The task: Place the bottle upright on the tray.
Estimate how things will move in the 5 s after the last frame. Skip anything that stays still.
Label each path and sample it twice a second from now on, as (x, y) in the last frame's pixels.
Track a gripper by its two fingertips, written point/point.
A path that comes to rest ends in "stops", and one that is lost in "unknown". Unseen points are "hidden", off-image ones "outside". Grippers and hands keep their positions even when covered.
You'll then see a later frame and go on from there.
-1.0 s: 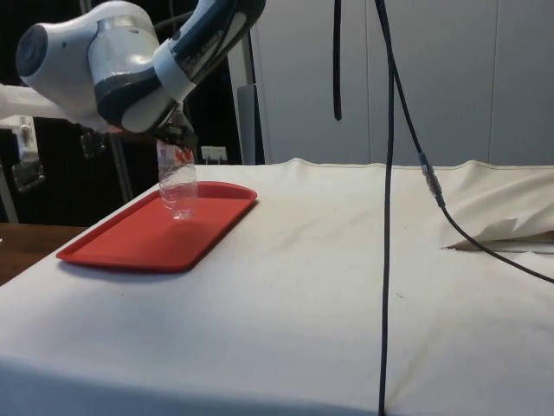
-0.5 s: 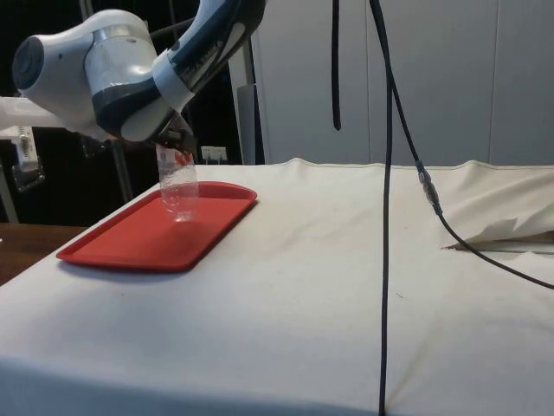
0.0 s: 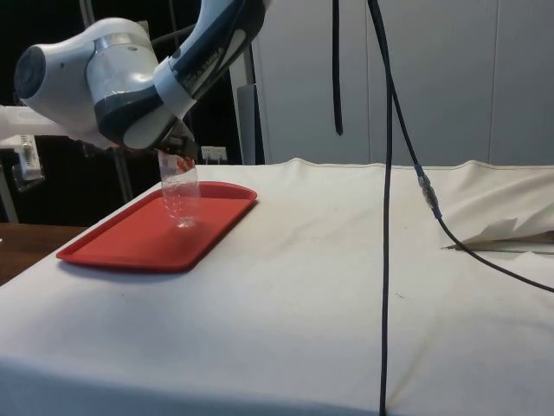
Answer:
robot gripper: (196, 156)/(192, 146) (197, 159)/(194, 149) (198, 159)/(195, 149) (202, 161)/(197, 146) (203, 161)/(198, 145) (197, 146)/(194, 131) (190, 125)/(189, 111) (186, 111)/(187, 97) (186, 101)/(188, 87) (188, 95)/(190, 82) (190, 91)/(193, 78)

